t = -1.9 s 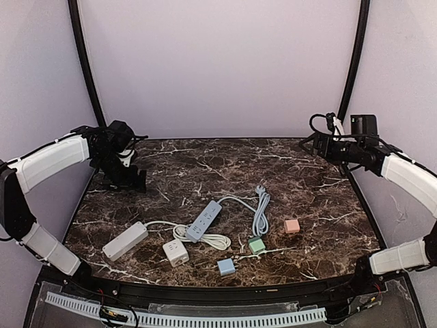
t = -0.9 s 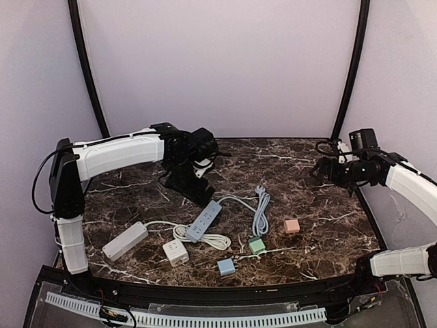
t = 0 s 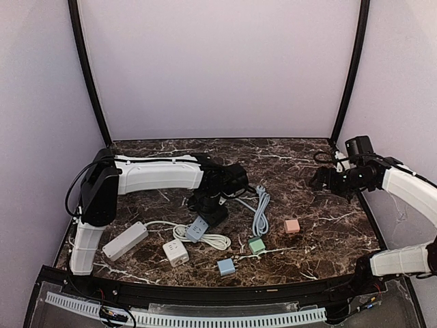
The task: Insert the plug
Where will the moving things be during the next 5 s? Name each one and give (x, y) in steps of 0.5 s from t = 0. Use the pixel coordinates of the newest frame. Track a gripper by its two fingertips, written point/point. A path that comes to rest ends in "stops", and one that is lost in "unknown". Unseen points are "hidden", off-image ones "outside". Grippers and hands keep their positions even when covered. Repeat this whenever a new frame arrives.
blue-grey power strip: (204, 221) (208, 211) (229, 208) (231, 202) stops
robot's left gripper: (199, 210)/(213, 224) (208, 203)/(216, 212) (230, 201)/(238, 209) (227, 191)/(242, 204) (213, 173)/(234, 189) (192, 152)/(217, 166) (193, 174)/(215, 187) (197, 180)/(217, 193) (195, 186)/(214, 199) (192, 189)/(211, 202) (190, 193)/(207, 206)
robot's right gripper: (310, 184)/(330, 191) (310, 188)/(331, 195) (309, 190)/(330, 197) (296, 204)/(317, 207) (289, 208)/(311, 209) (285, 190)/(306, 187) (289, 198)/(303, 181) (293, 219)/(300, 196) (295, 235)/(298, 210) (289, 235)/(291, 210) (290, 239)/(292, 217)

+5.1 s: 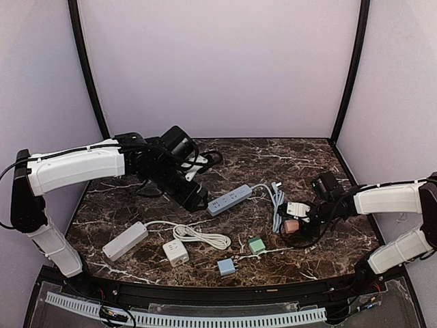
pink cube plug: (292, 226) (292, 228) (292, 229) (292, 229) (292, 229) (292, 227) (294, 208) (290, 162) (270, 149) (256, 153) (250, 155)
robot's left gripper: (189, 194)/(206, 207) (188, 196)/(206, 209) (191, 195)/(208, 207) (191, 195)/(209, 208) (193, 192)/(211, 205) (195, 196)/(212, 208) (197, 185)/(218, 198) (196, 147)/(222, 151) (219, 139)/(241, 134) (231, 150)/(248, 143) (239, 157)/(252, 149)
robot's right gripper: (290, 238)/(292, 219) (291, 233)/(294, 221) (292, 238)/(298, 219) (290, 235)/(293, 221) (292, 241)/(296, 224) (290, 236)/(293, 226) (293, 221)/(297, 211) (286, 168)/(292, 159) (267, 156)/(272, 147) (253, 164)/(258, 155) (245, 163)/(250, 153)

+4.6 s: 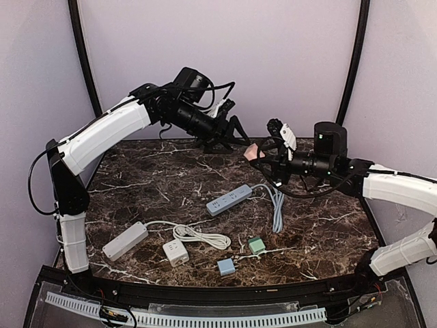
pink cube plug: (253, 154) (248, 156) (244, 157) (244, 160) (239, 163) (226, 167) (211, 171) (218, 171) (222, 177) (227, 183) (231, 188)
robot's left gripper: (233, 152)/(250, 144) (241, 157)/(252, 150) (241, 161)/(250, 154) (243, 160)/(247, 158) (238, 164)/(243, 161) (224, 166)/(229, 165) (207, 171)/(213, 173) (216, 170)/(220, 173) (230, 176)/(234, 180) (230, 182)/(233, 186) (230, 187)/(233, 191)
robot's right gripper: (250, 163)/(256, 154) (243, 165)/(247, 155) (241, 165)/(246, 155) (241, 166)/(246, 155) (248, 180)/(261, 153) (250, 177)/(268, 164) (257, 194)/(277, 185) (270, 192)/(293, 186) (275, 196)/(297, 189) stops

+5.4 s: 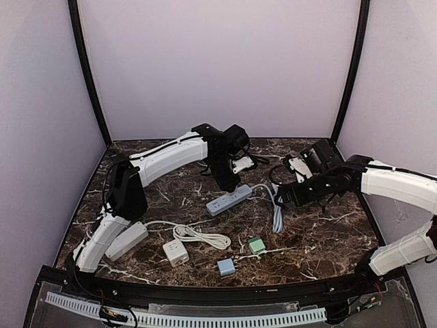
blue-grey power strip: (229, 200) (229, 200) (229, 200) (229, 200) (229, 200) (229, 200) (229, 200) (229, 200) (229, 201) (220, 206) (220, 206)
pink cube plug: (231, 189) (231, 190) (233, 191) (228, 189) (227, 186) (229, 188) (230, 190) (231, 191) (230, 192) (222, 197) (221, 197)
robot's left gripper: (229, 186)/(231, 191) (230, 188)/(233, 193) (229, 189)/(232, 194) (220, 188)/(223, 193) (226, 184)/(229, 189) (228, 186)/(231, 191) (228, 187)/(232, 191) (229, 189)/(232, 193) (229, 190)/(232, 194) (217, 195)/(221, 199) (218, 195)/(221, 199)

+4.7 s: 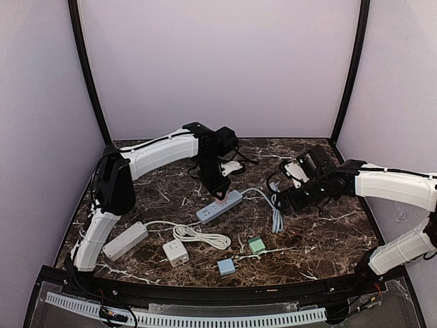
robot's left gripper: (218, 195)/(221, 199) (218, 195)/(222, 199) (219, 196)/(223, 200) (218, 195)/(221, 198) (220, 197)/(223, 202) (219, 197)/(223, 201) (219, 197)/(224, 201) (221, 199)/(230, 209) (215, 197)/(229, 213) (208, 199)/(220, 214) (215, 205)/(222, 213)

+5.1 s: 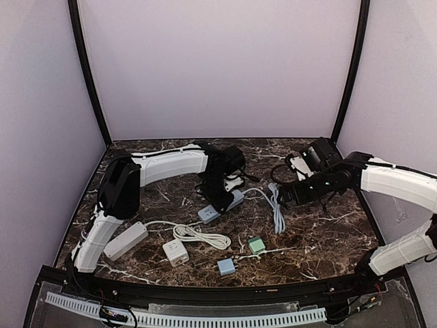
blue-grey power strip: (221, 206) (222, 205) (225, 200) (224, 196) (223, 194) (223, 194) (223, 194) (223, 194) (223, 194) (223, 194) hidden
robot's left gripper: (216, 205)/(223, 212) (215, 203)/(224, 210) (219, 200)/(229, 205) (217, 193)/(231, 198) (215, 188)/(237, 198) (223, 168)/(238, 187) (242, 195)/(236, 222) (261, 224)/(245, 247) (261, 232)/(247, 250) (260, 240)/(252, 251) (261, 238)/(255, 248)
robot's right gripper: (278, 201)/(302, 193) (289, 189)/(315, 185) (276, 179)/(301, 176) (255, 208)/(276, 198) (266, 219)/(288, 206) (280, 200)/(304, 189) (284, 193)/(309, 184) (290, 189)/(315, 181) (289, 193)/(314, 185) stops

